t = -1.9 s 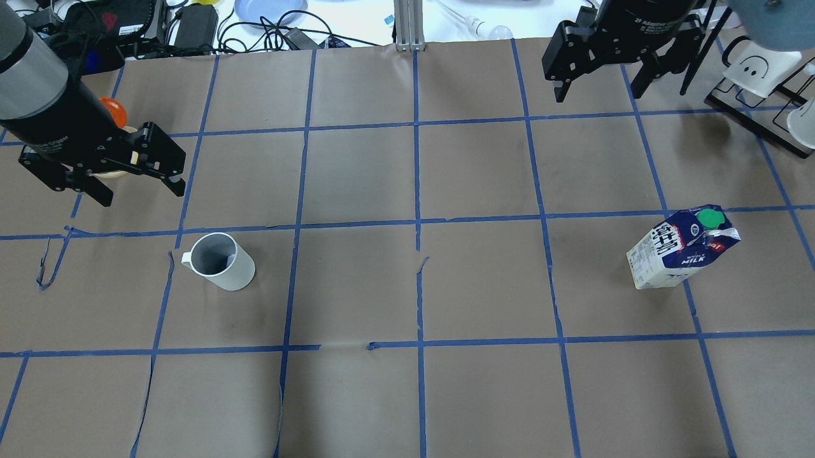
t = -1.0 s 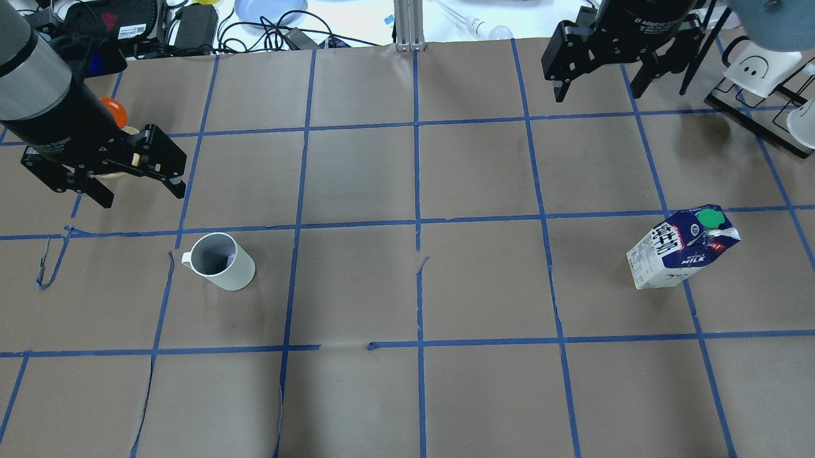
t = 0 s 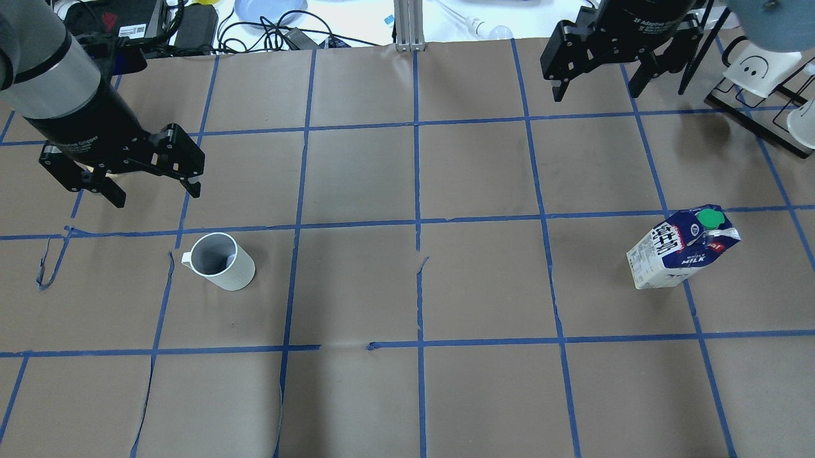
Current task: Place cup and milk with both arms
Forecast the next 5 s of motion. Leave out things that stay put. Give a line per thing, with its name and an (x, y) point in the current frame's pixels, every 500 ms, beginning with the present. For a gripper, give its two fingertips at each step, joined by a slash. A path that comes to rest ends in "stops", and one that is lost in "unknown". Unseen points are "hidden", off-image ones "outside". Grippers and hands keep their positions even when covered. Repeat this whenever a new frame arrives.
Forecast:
white mug: (222, 261) (222, 261) (222, 261) (222, 261) (222, 261) (222, 259) (222, 256) (224, 250) (240, 215) (271, 187) (341, 202)
robot's left gripper: (126, 202)/(195, 193) (125, 204)/(194, 195) (99, 205)/(163, 189) (124, 234)/(177, 211) (156, 260)/(204, 236) (166, 270)/(211, 246) (179, 271)/(210, 255) (188, 250)/(190, 249) (183, 214)/(185, 213) (243, 191)/(245, 190) (314, 206)/(316, 205)
robot's right gripper: (560, 94)/(629, 92) (561, 95)/(631, 92) (561, 103)/(630, 97) (563, 106)/(631, 98) (563, 105)/(632, 97) (563, 106)/(632, 98) (562, 106)/(631, 98) (562, 106)/(631, 98) (562, 106)/(631, 98) (565, 106)/(634, 98) (648, 118)/(714, 113)

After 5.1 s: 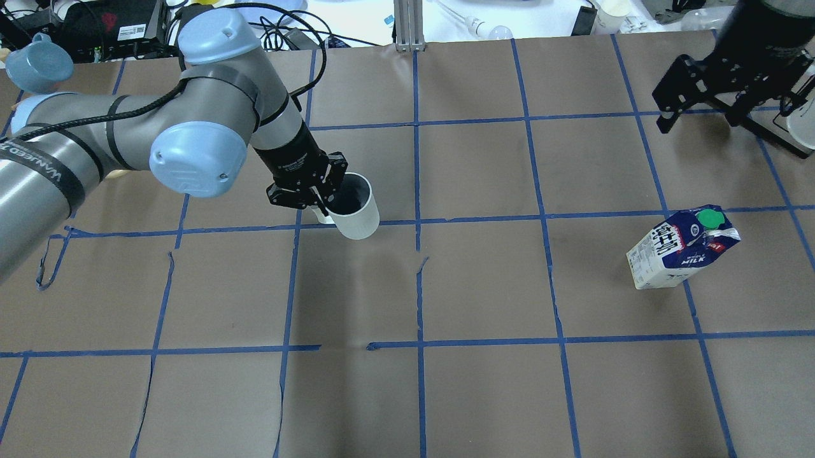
white mug: (350, 206) (379, 230) (383, 242) stops
blue and white milk carton: (680, 248) (680, 248) (681, 251) (681, 254) (681, 254) (681, 254) (685, 242) (612, 235) (537, 229) (478, 224) (450, 230)
robot's left gripper: (323, 210)/(325, 209) (356, 234)/(358, 233) (360, 244)/(363, 243) (335, 223)/(372, 204) (247, 152)/(299, 133) (181, 130)/(240, 109) (159, 125)/(222, 109) (155, 130)/(220, 119) (154, 136)/(218, 125) stops
robot's right gripper: (661, 126)/(726, 121) (678, 180)/(733, 177) (670, 229)/(719, 225) (675, 229)/(724, 225) (676, 223)/(731, 219) (680, 246)/(721, 245) (691, 235)/(714, 235) (624, 191)/(646, 189) (511, 203)/(533, 203) (457, 219)/(478, 220) (438, 226)/(460, 226)

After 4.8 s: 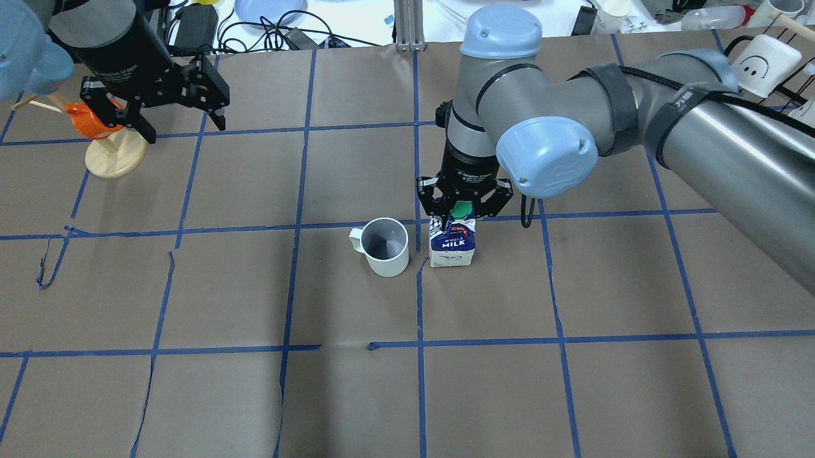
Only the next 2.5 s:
robot's right gripper: (440, 226)/(461, 227) (439, 203)/(486, 204) (525, 129)/(591, 131) (608, 124)/(684, 124) (600, 126)/(674, 125) (551, 135)/(618, 130)

